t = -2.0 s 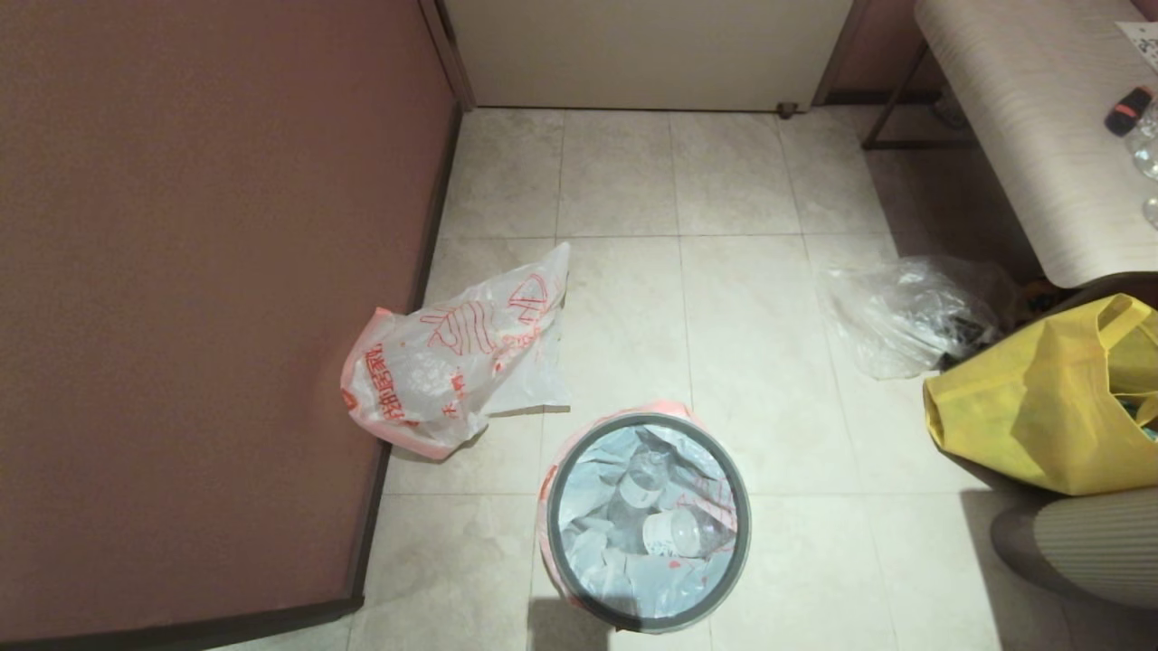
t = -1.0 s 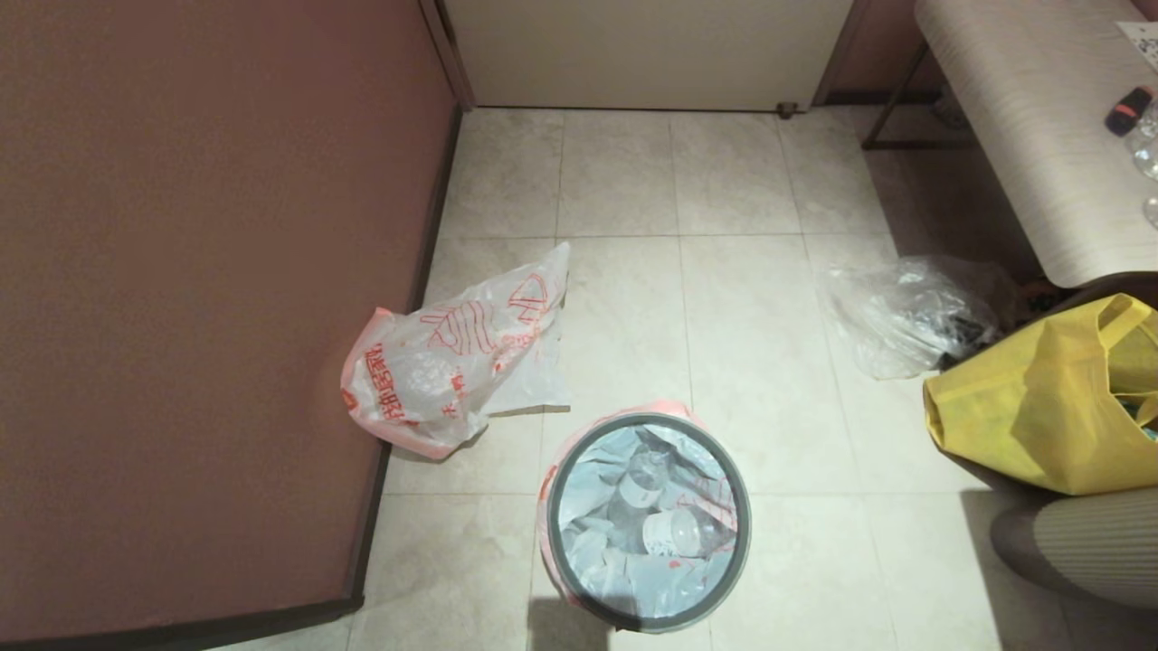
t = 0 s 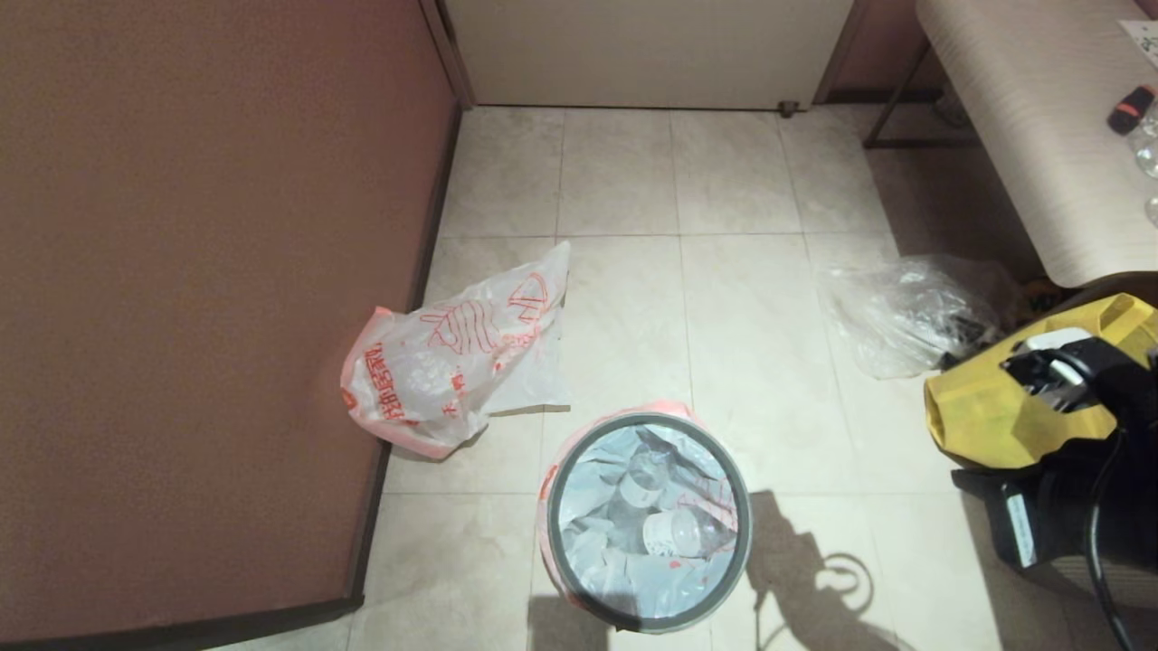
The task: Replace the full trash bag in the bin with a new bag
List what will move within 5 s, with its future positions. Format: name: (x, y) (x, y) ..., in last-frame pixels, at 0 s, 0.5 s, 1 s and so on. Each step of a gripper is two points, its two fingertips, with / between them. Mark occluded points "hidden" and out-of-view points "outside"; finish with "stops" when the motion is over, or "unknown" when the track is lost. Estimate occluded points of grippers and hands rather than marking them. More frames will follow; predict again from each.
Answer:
grey bin rim ring: (648, 523) (648, 523) (648, 523) (648, 523) (648, 523) (648, 523) (648, 523) (648, 523) (652, 530) (659, 542) (660, 544)
robot's right gripper: (959, 467)/(961, 467) (894, 526)/(896, 525) (789, 494)/(790, 493) (743, 505)/(790, 479) (718, 494)/(778, 461) (726, 485)/(754, 469) (747, 475)/(748, 475) (733, 488)/(768, 467) (743, 484)/(747, 482) (753, 469)/(755, 468) (744, 481)/(763, 470)

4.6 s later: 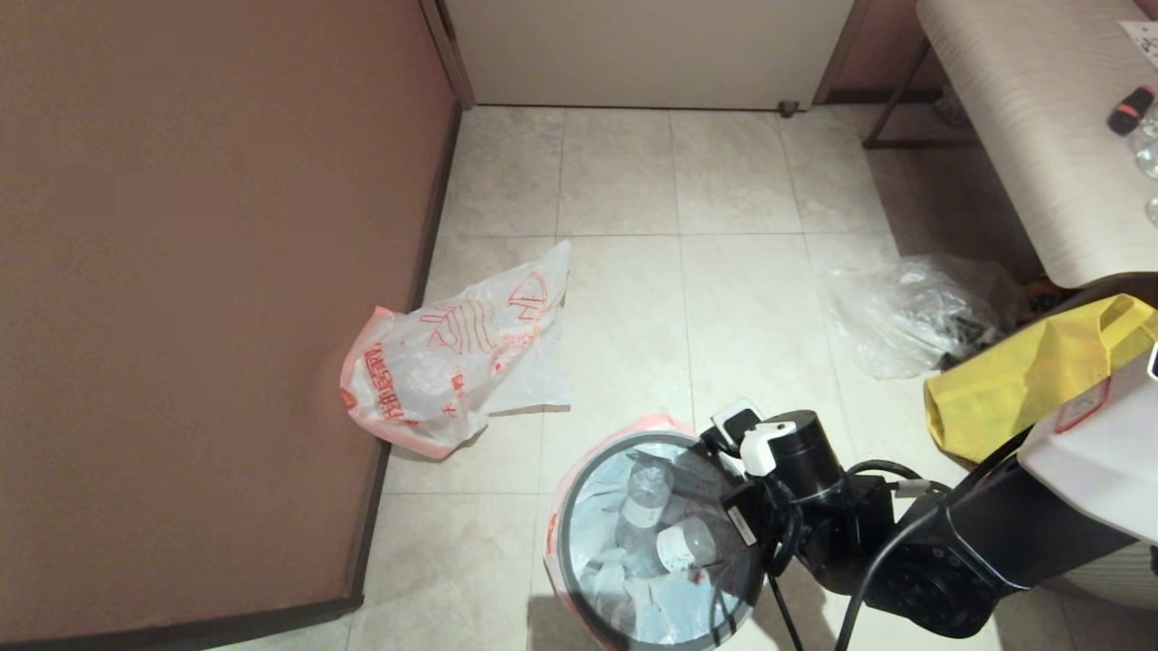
grey bin rim ring: (660, 544) (660, 544) (659, 544) (659, 543) (671, 531) (727, 508) (825, 479) (852, 469) (869, 462) (847, 471) (808, 486)
robot's right gripper: (755, 469)/(756, 469) (737, 485)/(765, 468) (730, 488)/(763, 468) (745, 478)/(749, 476) (749, 465)/(753, 463) (812, 470)/(817, 468) (938, 448)/(945, 447) (1055, 409)/(1063, 408) (1013, 423)/(1019, 422) (933, 463)/(937, 463) (897, 495)/(930, 495)

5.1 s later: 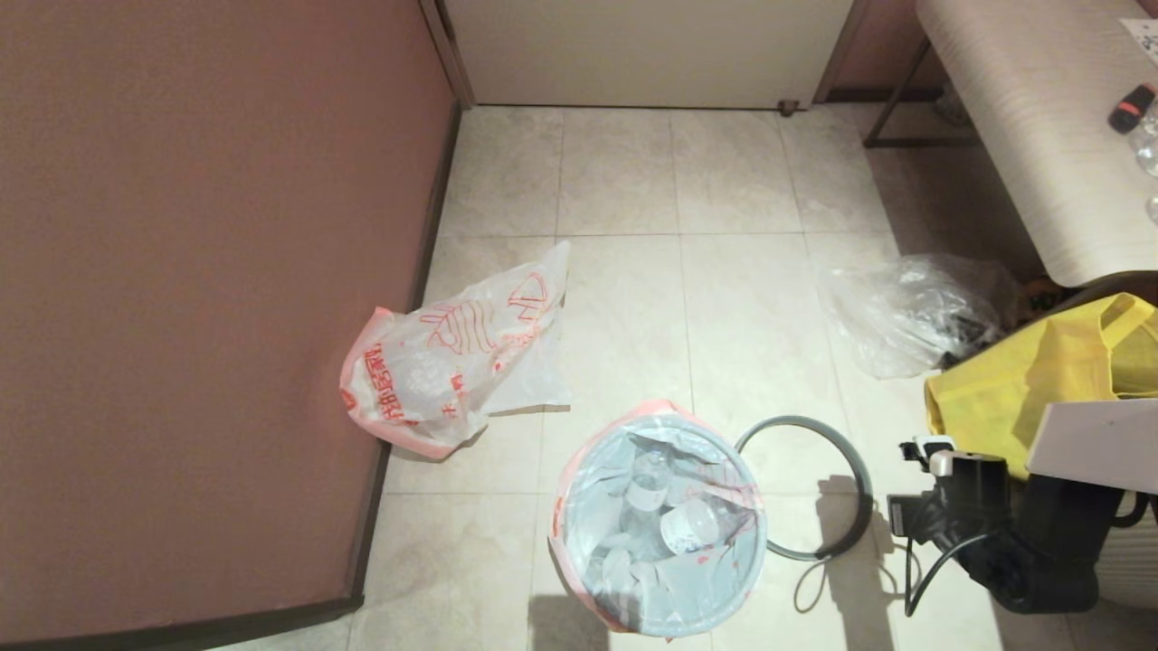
black round trash bin: (660, 526) (660, 526) (660, 526) (659, 526) (635, 526) (592, 526) (577, 526) stops
white trash bag with bottles: (657, 521) (657, 521) (656, 521) (655, 521) (632, 522) (588, 525) (574, 526) stops
robot's right gripper: (894, 500)/(936, 501) (855, 503)/(891, 500) (856, 470)/(857, 470) (812, 487)/(814, 487) (761, 479)/(763, 479) (678, 435)/(679, 435) (733, 430)/(734, 430) (716, 449)/(718, 449) (645, 455)/(646, 455) (620, 467)/(621, 467) (631, 470)/(632, 470)

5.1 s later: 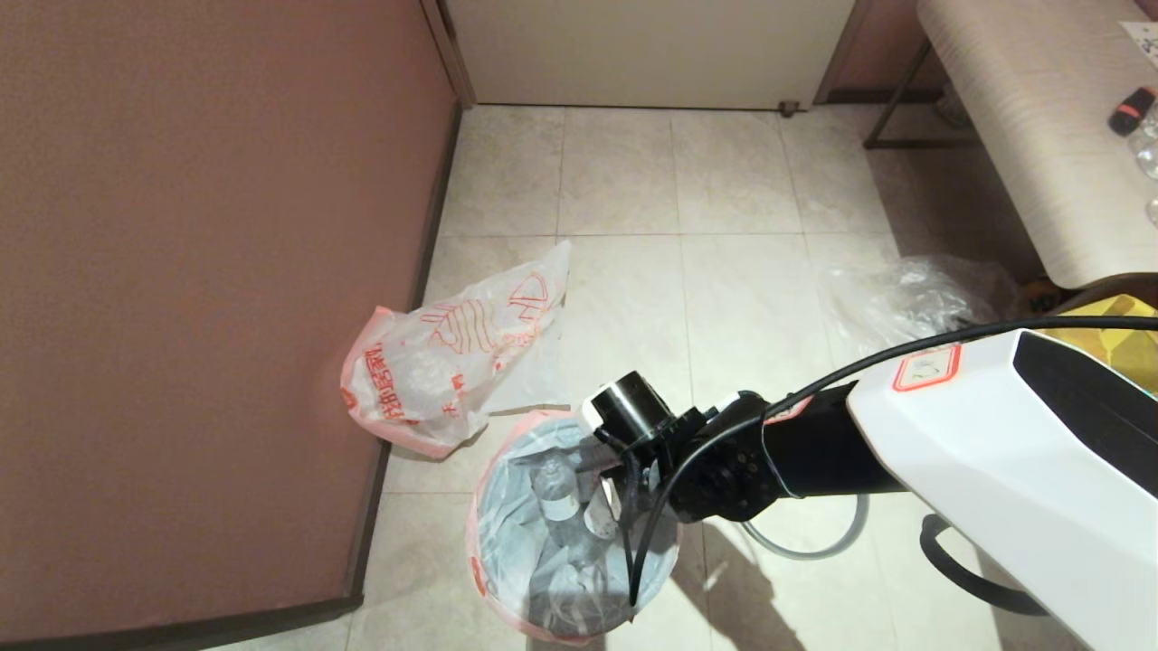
robot's left gripper: outside outside outside outside outside outside outside outside outside (158, 583)/(160, 583) (256, 578)/(258, 578)
robot's right gripper: (642, 472)/(643, 471) (654, 487)/(687, 476) (622, 480)/(682, 462) (537, 510)/(610, 473) (457, 560)/(540, 504) (494, 555)/(543, 525) (729, 502)/(731, 502) (1007, 468)/(1010, 468) outside outside outside

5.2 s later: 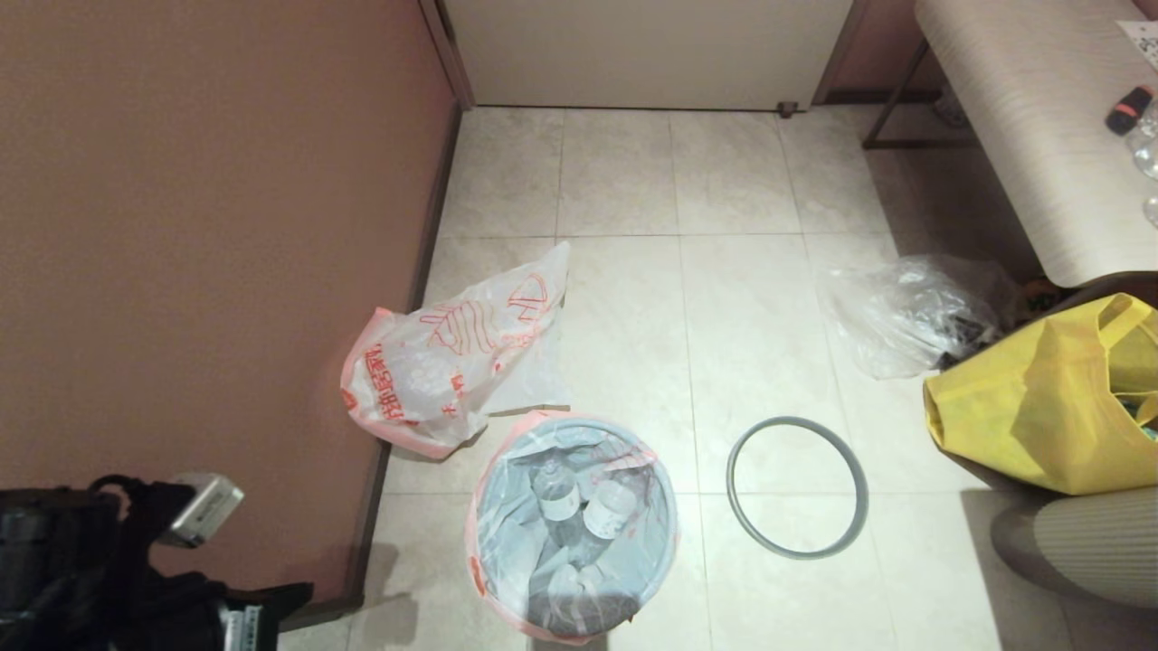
black round trash bin: (577, 526) (578, 526) (588, 521) (598, 515) (608, 505) (606, 505) (603, 505) (596, 505) stops
white trash bag with bottles: (574, 526) (574, 526) (583, 521) (593, 514) (604, 503) (599, 505) (593, 506) (585, 508) (588, 508) (599, 506) (604, 505)
robot's left gripper: (305, 589)/(307, 589) (398, 567)/(409, 567) (430, 536)/(482, 534) (430, 535)/(495, 531) (439, 532)/(507, 526) (465, 543)/(476, 542) (463, 543)/(464, 543) (457, 559)/(458, 559) (491, 536)/(493, 536) (567, 478)/(568, 478) (610, 456)/(611, 456)

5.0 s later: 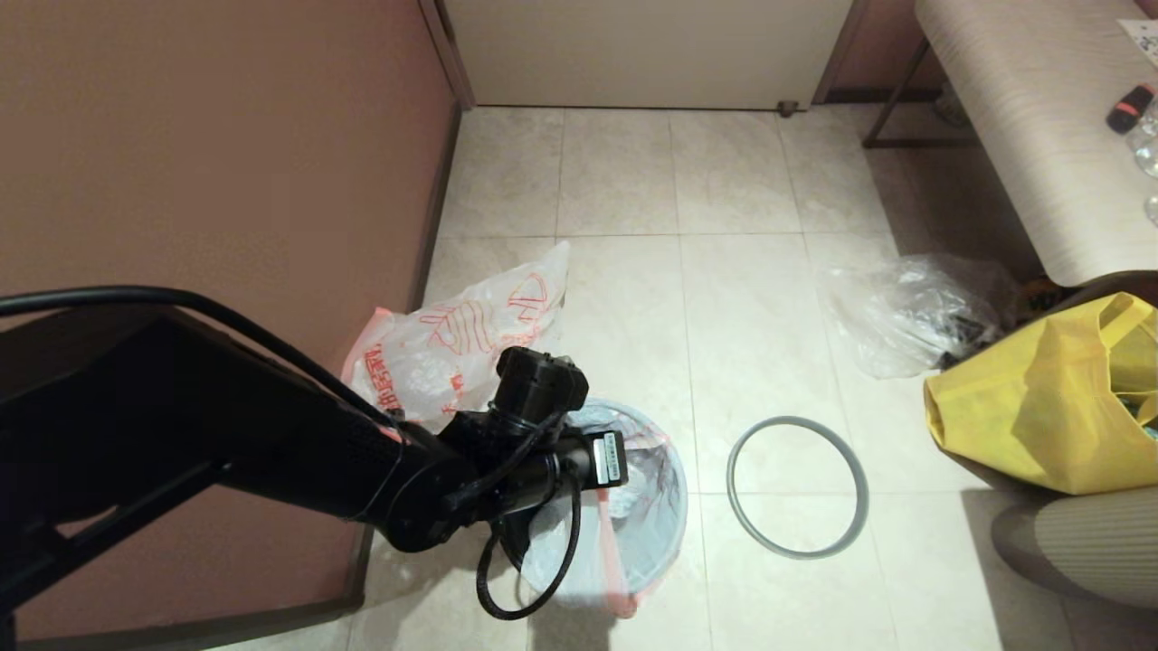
white trash bag with bottles: (604, 505) (617, 497) (641, 440) (656, 318) (658, 213) (615, 182) (634, 276) (697, 306) (717, 307) stops
robot's left gripper: (610, 456)/(611, 456) (630, 426)/(632, 426) (671, 285)/(673, 285) (690, 36)/(692, 34) outside outside (689, 138)/(691, 138) (624, 208)/(658, 209) (581, 237)/(650, 244) (514, 300)/(534, 301) (496, 347)/(497, 347)

